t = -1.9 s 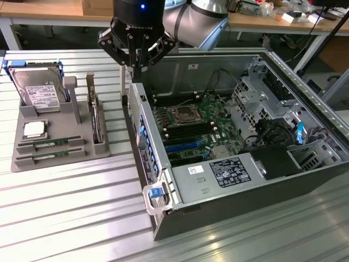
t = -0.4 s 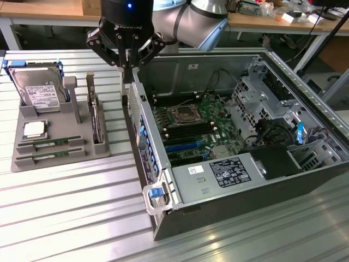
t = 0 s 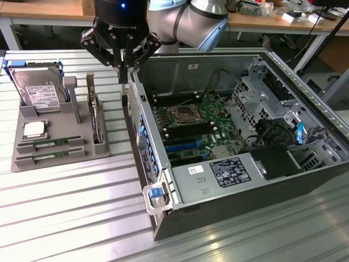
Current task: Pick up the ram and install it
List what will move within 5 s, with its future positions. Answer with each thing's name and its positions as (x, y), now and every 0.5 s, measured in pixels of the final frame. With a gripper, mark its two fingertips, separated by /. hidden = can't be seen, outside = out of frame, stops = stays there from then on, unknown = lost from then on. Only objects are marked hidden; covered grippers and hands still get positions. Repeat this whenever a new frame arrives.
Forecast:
gripper: (123, 80)/(123, 80) (115, 81)/(115, 81) (109, 81)/(108, 81) (100, 82)/(99, 82) (94, 82)/(94, 82) (86, 83)/(86, 83) (77, 83)/(77, 83) (70, 84)/(69, 84) (61, 84)/(61, 84) (55, 84)/(55, 84) (55, 84)/(55, 84)

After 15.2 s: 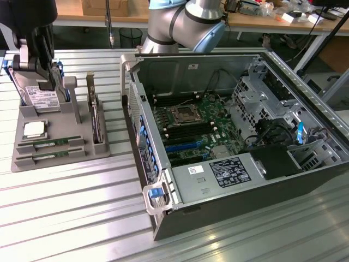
gripper: (48, 87)/(48, 88) (48, 88)/(48, 88) (49, 86)/(48, 90) (49, 84)/(47, 92) (49, 85)/(47, 93) (51, 89)/(49, 97) (52, 93)/(50, 101) (54, 99)/(52, 107) (55, 102)/(53, 110) (57, 108)/(55, 115) (58, 111)/(56, 118)

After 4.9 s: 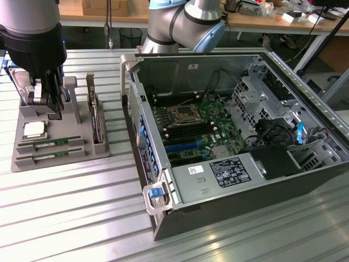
gripper: (58, 110)/(56, 118) (58, 113)/(57, 120) (59, 115)/(57, 123) (59, 118)/(58, 125) (59, 120)/(57, 127) (57, 122)/(56, 130) (57, 124)/(55, 132) (56, 127)/(54, 134) (55, 128)/(53, 135) (55, 130)/(53, 137) (54, 132)/(52, 140)

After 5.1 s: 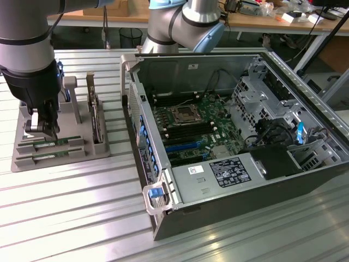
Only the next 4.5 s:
gripper: (54, 132)/(52, 140) (53, 135)/(51, 142) (52, 136)/(51, 144) (52, 139)/(50, 146) (52, 141)/(50, 148) (51, 143)/(50, 150) (51, 145)/(50, 152) (51, 146)/(50, 153) stops

